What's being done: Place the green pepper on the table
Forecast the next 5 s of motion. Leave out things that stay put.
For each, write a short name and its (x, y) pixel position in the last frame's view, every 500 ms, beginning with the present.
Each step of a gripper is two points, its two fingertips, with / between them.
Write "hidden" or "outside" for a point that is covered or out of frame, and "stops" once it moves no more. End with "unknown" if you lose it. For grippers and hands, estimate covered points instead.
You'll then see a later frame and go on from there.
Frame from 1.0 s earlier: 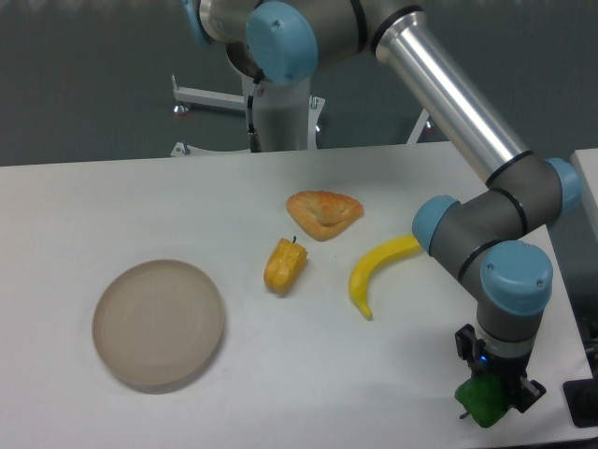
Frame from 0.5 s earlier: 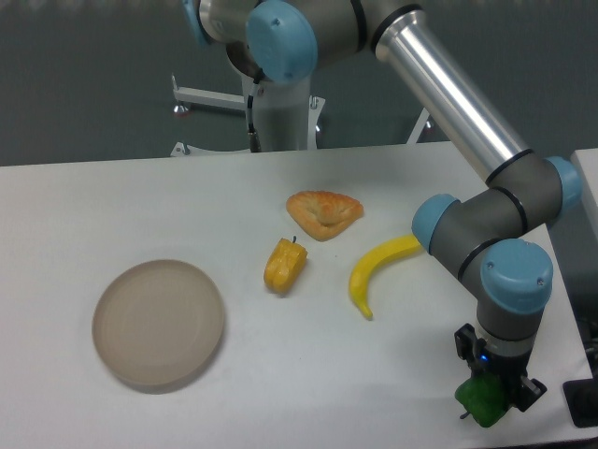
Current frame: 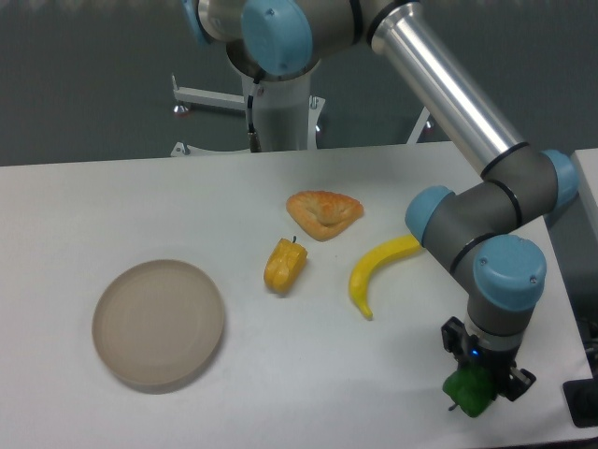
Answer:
green pepper: (470, 390) (425, 383) (380, 375) (353, 371) (348, 371) (346, 371) (345, 371) (344, 369) stops
gripper: (488, 387)/(472, 374) (421, 346)/(404, 336) (365, 351)/(347, 345) (365, 366)/(345, 361) (361, 366)/(343, 359) (360, 367)/(342, 358) (359, 368)/(342, 359) (358, 366)/(339, 357) (375, 370)/(328, 347) (398, 364)/(348, 342) (425, 349)/(371, 331)

